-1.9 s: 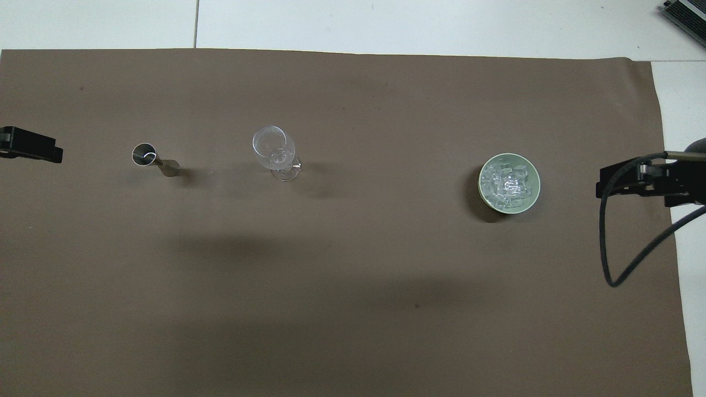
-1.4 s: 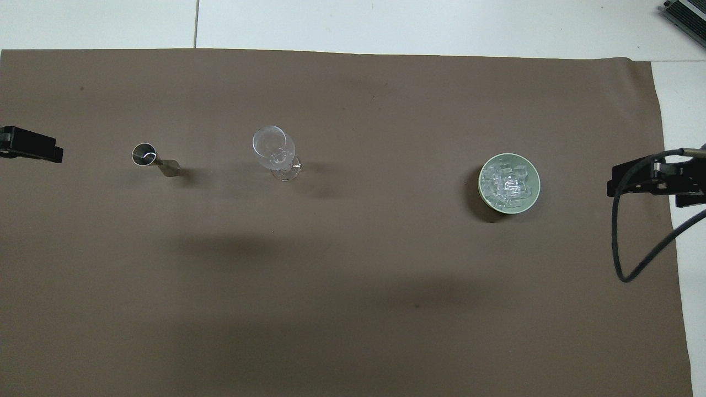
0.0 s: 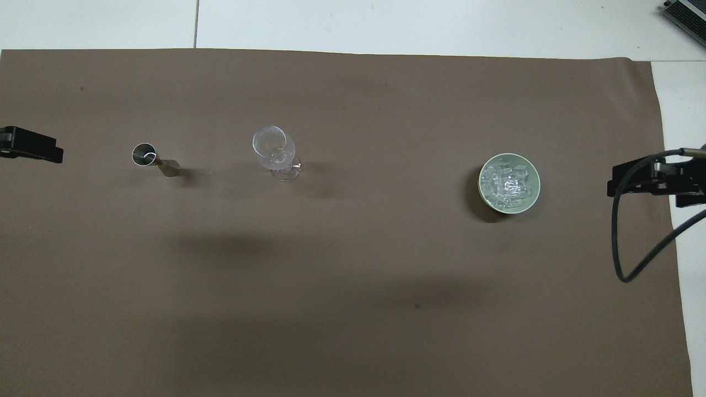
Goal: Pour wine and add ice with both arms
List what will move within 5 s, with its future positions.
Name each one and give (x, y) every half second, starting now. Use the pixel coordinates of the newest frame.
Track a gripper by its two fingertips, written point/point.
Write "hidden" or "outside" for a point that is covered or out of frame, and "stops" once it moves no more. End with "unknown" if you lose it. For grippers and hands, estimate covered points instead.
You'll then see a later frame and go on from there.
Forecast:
left gripper: (63, 157)/(61, 154) (68, 157)/(66, 154) (84, 157)/(82, 154) (91, 164)/(89, 160) (94, 168)/(92, 164) (70, 172)/(64, 168) (80, 176)/(64, 145) (96, 176)/(91, 138) (119, 179)/(116, 139) (136, 179)/(135, 139) (147, 177)/(145, 137)

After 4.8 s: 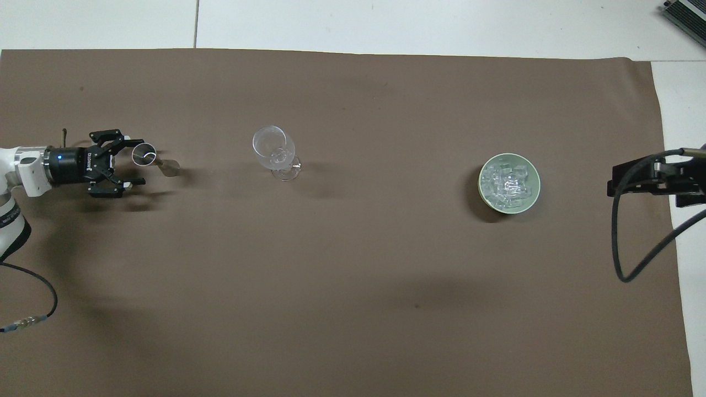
metal jigger: (156, 160) (156, 160) (156, 160) (156, 160) (156, 160) (156, 160) (155, 160) (153, 156) (151, 153) (145, 137) (182, 133)
left gripper: (146, 181)/(143, 141) (149, 173)/(147, 132) (158, 176)/(156, 136) (162, 176)/(159, 138) (166, 173)/(164, 143) (164, 171)/(162, 145) (163, 169)/(162, 148) (164, 165)/(162, 153) (164, 161)/(163, 149) (160, 147)/(159, 134) (194, 145)/(194, 133)

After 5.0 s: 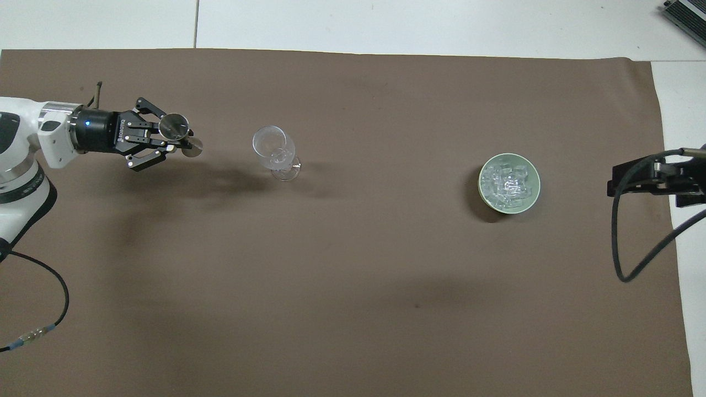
metal jigger: (180, 133) (227, 129) (224, 131) (223, 131) (223, 131) (231, 130) (232, 131) (237, 134) (240, 136) stops
left gripper: (192, 146)/(192, 133) (236, 141)/(236, 128) (230, 143)/(231, 130) (227, 144)/(229, 131) (226, 144)/(228, 131) (232, 141)/(233, 129) (232, 143)/(233, 131) (236, 145)/(237, 132) stops

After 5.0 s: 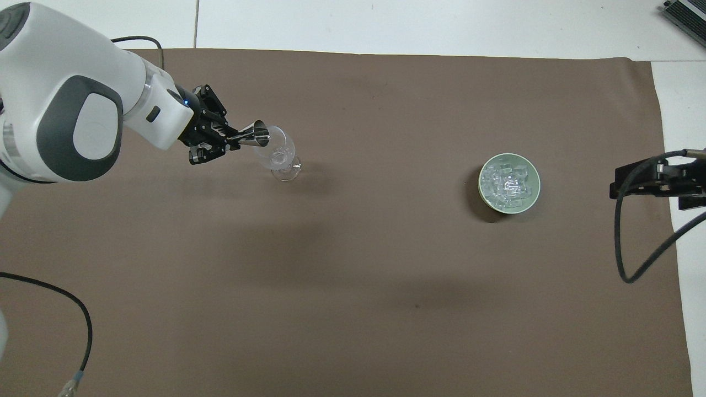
metal jigger: (245, 137) (242, 136) (242, 135) (242, 136) (245, 137) (248, 137) (243, 133) (229, 124) (165, 126) (116, 137) (105, 152)
left gripper: (240, 147)/(240, 133) (236, 144)/(236, 131) (236, 143)/(236, 131) (236, 144)/(236, 131) (239, 146)/(239, 132) (242, 146)/(242, 132) (238, 142)/(238, 129) (222, 134)/(221, 120) (165, 139)/(165, 125) (123, 150)/(123, 137) (119, 164)/(119, 152)
right gripper: (610, 190)/(611, 193) (608, 190)/(609, 193) (603, 190)/(604, 193) (601, 190)/(602, 193) (601, 189)/(602, 193) (595, 179)/(596, 182) (582, 172)/(583, 175) (569, 167)/(570, 171) (547, 160)/(548, 163) (517, 167)/(518, 170) (496, 172)/(498, 175)

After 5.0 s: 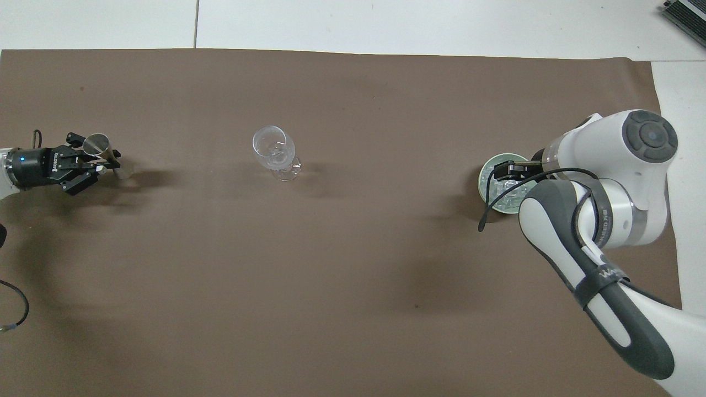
metal jigger: (105, 153) (111, 159) (114, 163) (118, 166) (120, 168) stops
clear ice cube: (504, 185) (504, 185) (505, 184) (510, 177) (528, 163) (552, 163) (517, 159) (426, 156) (331, 142) (283, 133) (261, 133)
left gripper: (119, 165)/(119, 153) (124, 169)/(124, 158) (128, 171)/(128, 159) (132, 173)/(131, 162) (134, 175)/(132, 163) (135, 178)/(134, 165) (135, 179)/(135, 166) (126, 185)/(125, 162) (95, 187)/(95, 155) (54, 181)/(56, 146) (53, 175)/(50, 136)
right gripper: (494, 172)/(496, 175) (494, 180)/(496, 184) (503, 183)/(504, 187) (509, 174)/(510, 179) (527, 161)/(528, 165) (551, 161)/(552, 165) (516, 156)/(517, 161) (424, 153)/(426, 158) (328, 139)/(332, 145) (280, 130)/(284, 135) (257, 134)/(262, 140)

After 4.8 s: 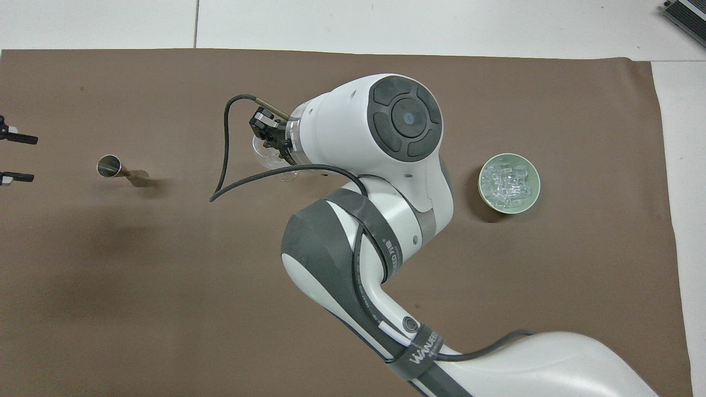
clear ice cube: (261, 133) hidden hidden hidden (276, 152) stops
left gripper: (33, 178)/(37, 140) (76, 172)/(64, 131) (103, 166)/(97, 160) (101, 159)/(98, 154) (94, 154)/(92, 149) (92, 152)/(90, 148) (90, 151)/(88, 147) (84, 150)/(83, 146) (89, 152)/(88, 147) (97, 152)/(96, 148) (97, 155)/(96, 150)
right gripper: (258, 130)/(263, 136) (256, 139)/(260, 144) (256, 141)/(260, 147) (255, 140)/(261, 147) (257, 126)/(263, 135) (286, 116)/(292, 126) (380, 130)/(385, 137) (486, 148)/(488, 154) (502, 149)/(504, 154) (524, 151)/(526, 156) (541, 161)/(543, 165)

